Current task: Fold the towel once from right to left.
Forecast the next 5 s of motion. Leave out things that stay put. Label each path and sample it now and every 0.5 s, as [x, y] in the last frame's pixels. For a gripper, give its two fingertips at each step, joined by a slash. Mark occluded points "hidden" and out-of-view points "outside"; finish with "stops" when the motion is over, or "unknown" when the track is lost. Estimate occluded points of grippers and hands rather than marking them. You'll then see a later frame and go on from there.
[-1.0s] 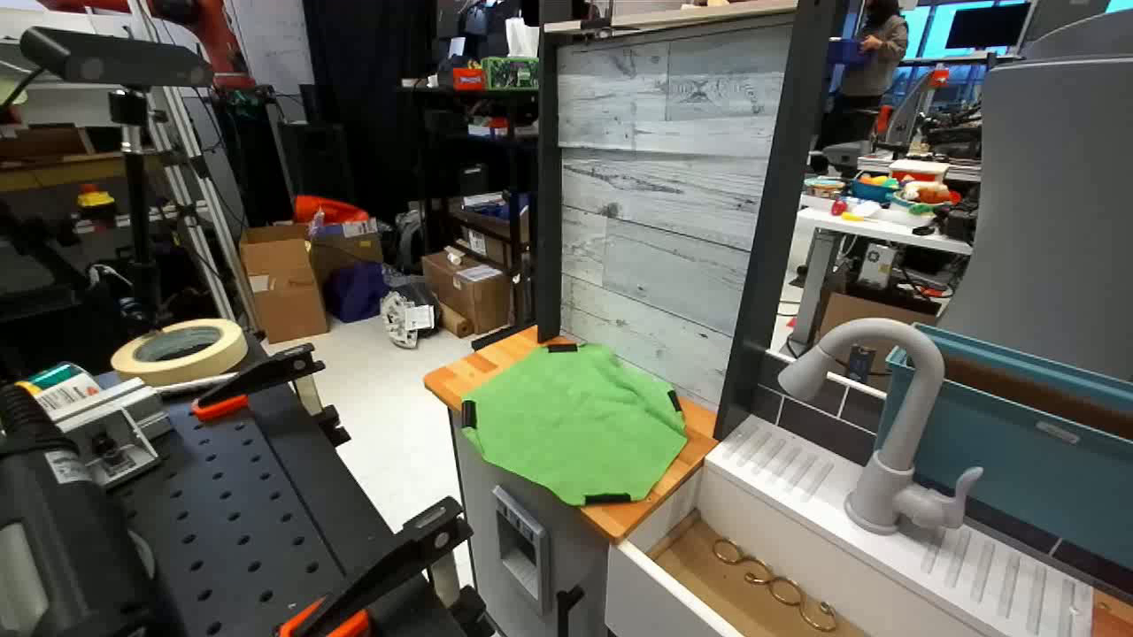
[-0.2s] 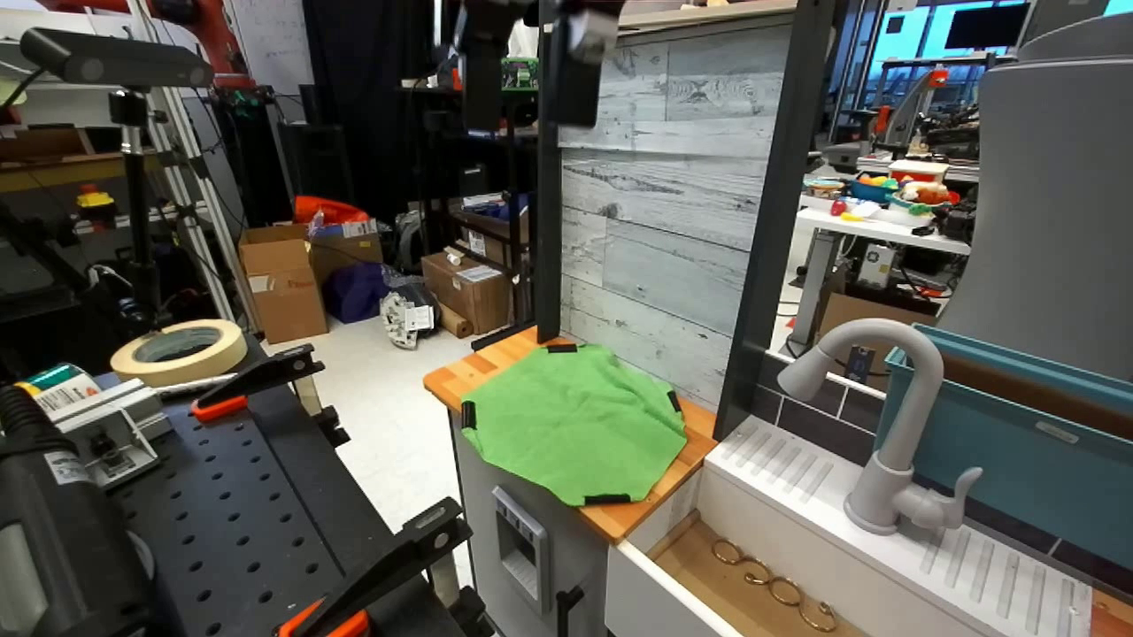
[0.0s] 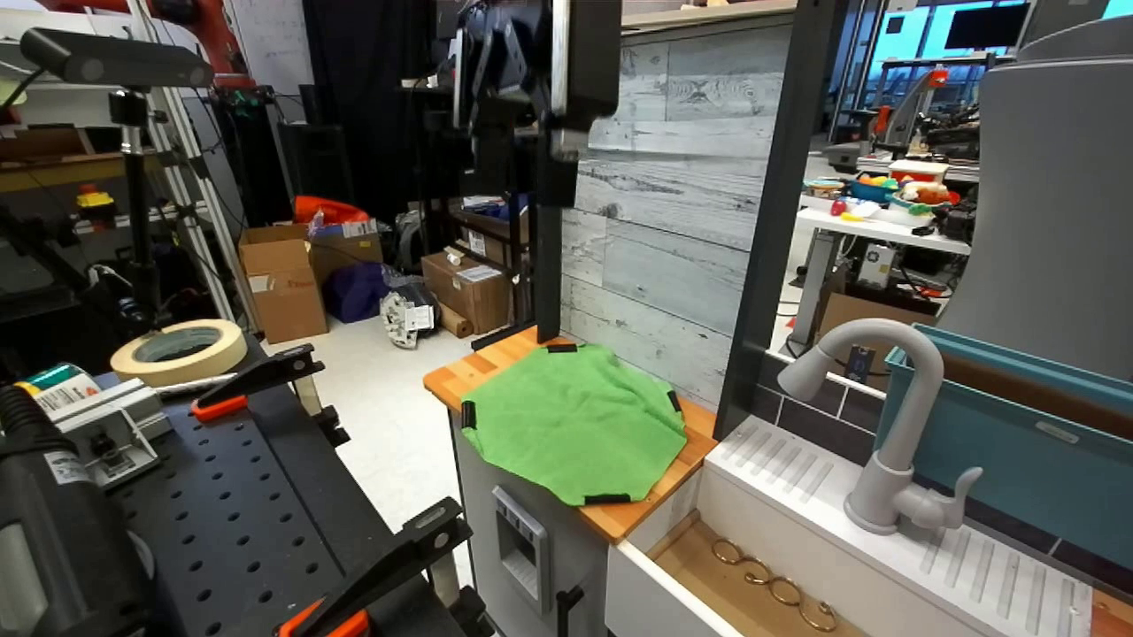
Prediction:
gripper: [553, 206]/[495, 197] [596, 351]/[553, 316] [627, 474]/[594, 415] [592, 509]/[577, 446] [593, 525]/[583, 462] [606, 530]/[597, 483] [610, 507]/[608, 497] [624, 486]/[624, 483] [621, 421]/[620, 419] [581, 387]/[580, 385] [577, 407]/[576, 405]

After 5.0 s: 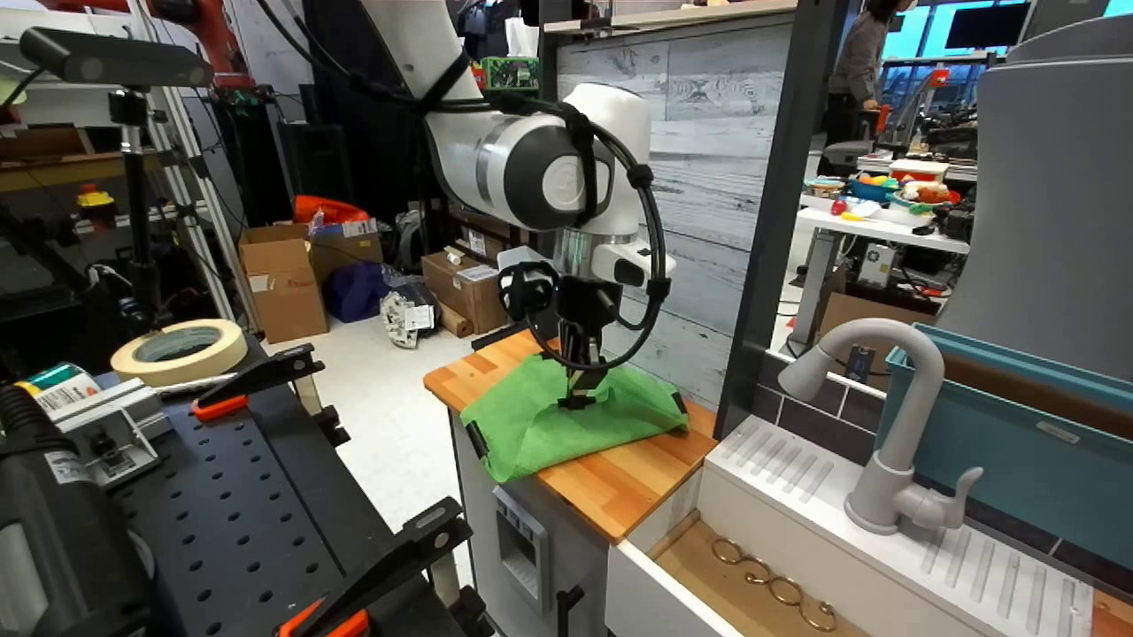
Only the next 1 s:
gripper: [577, 407]/[576, 405] [587, 429]/[581, 416] [595, 411]/[578, 379]

